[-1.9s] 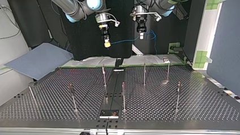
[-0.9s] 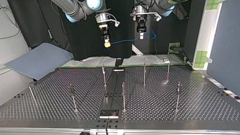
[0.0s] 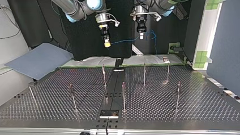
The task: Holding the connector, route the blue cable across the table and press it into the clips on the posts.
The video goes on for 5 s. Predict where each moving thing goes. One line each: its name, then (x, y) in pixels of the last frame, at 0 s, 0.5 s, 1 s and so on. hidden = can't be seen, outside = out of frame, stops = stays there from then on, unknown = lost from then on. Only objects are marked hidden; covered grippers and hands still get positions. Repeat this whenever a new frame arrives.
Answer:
blue cable with connector: (141, 38) (141, 38) (141, 38) (141, 38) (141, 37) (142, 37) (142, 36) (143, 38) (145, 42) (148, 49) (152, 55)
robot's left gripper: (141, 38) (141, 38) (141, 38) (142, 38) (142, 37) (142, 37) (142, 37) (143, 37) (147, 45) (157, 52) (168, 56)
robot's right gripper: (108, 45) (108, 45) (108, 45) (108, 44) (108, 45) (109, 45) (110, 40) (112, 42) (117, 48) (120, 56) (122, 61)

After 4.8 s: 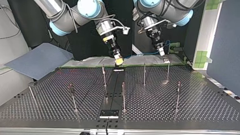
blue cable with connector: (151, 53) (155, 58) (160, 63) (163, 68) (166, 72) (169, 77) (171, 79) (171, 82) (170, 82) (169, 81) (168, 80)
robot's left gripper: (163, 55) (175, 59) (181, 65) (180, 76) (185, 79) (193, 86) (196, 89) (197, 96) (193, 98) (190, 93) (188, 87)
robot's right gripper: (120, 61) (125, 61) (131, 66) (134, 71) (140, 75) (144, 81) (142, 83) (141, 83) (139, 85) stops

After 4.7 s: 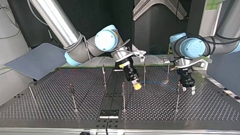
blue cable with connector: (168, 80) (168, 80) (167, 80) (166, 79) (166, 79) (166, 80) (165, 80) (165, 81) (166, 81) (165, 79) (164, 75)
robot's left gripper: (190, 92) (185, 81) (183, 76) (175, 73) (172, 82) (173, 88) (169, 94) (169, 100) (169, 99) (169, 92) (166, 83)
robot's right gripper: (138, 84) (138, 84) (136, 84) (135, 85) (134, 85) (133, 86) (133, 86) (133, 86) (133, 86) (134, 84) (131, 79)

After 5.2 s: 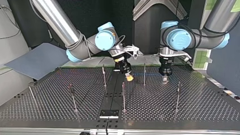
blue cable with connector: (164, 74) (163, 69) (163, 66) (163, 66) (162, 67) (161, 69) (159, 71) (159, 73) (158, 72) (157, 71) (157, 70)
robot's left gripper: (165, 80) (161, 71) (157, 63) (155, 64) (154, 67) (155, 69) (158, 78) (158, 82) (157, 81) (155, 78) (154, 71)
robot's right gripper: (130, 76) (127, 71) (127, 63) (125, 63) (122, 65) (121, 67) (119, 70) (116, 73) stops

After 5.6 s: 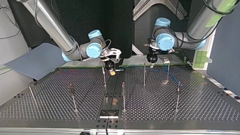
blue cable with connector: (157, 69) (156, 69) (156, 69) (156, 69) (156, 69) (156, 69) (155, 68) (155, 68) (153, 68) (151, 68) (150, 69)
robot's left gripper: (151, 65) (141, 63) (136, 66) (135, 67) (134, 70) (134, 76) (134, 76) (135, 75) (135, 76) (133, 76) (133, 78)
robot's right gripper: (114, 71) (112, 71) (112, 71) (112, 71) (112, 71) (112, 71) (111, 72) (111, 73) (110, 77) (107, 79) (104, 80)

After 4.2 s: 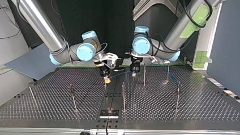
blue cable with connector: (153, 68) (151, 68) (150, 70) (149, 71) (147, 73) (146, 75) (144, 78) (143, 80) (143, 80) (143, 79) (142, 77)
robot's left gripper: (134, 76) (133, 77) (134, 78) (134, 79) (136, 85) (138, 91) (137, 97) (140, 103) (141, 101) (142, 98) (139, 87)
robot's right gripper: (109, 78) (105, 80) (104, 81) (101, 83) (100, 84) (98, 87) (95, 90) (92, 94) stops

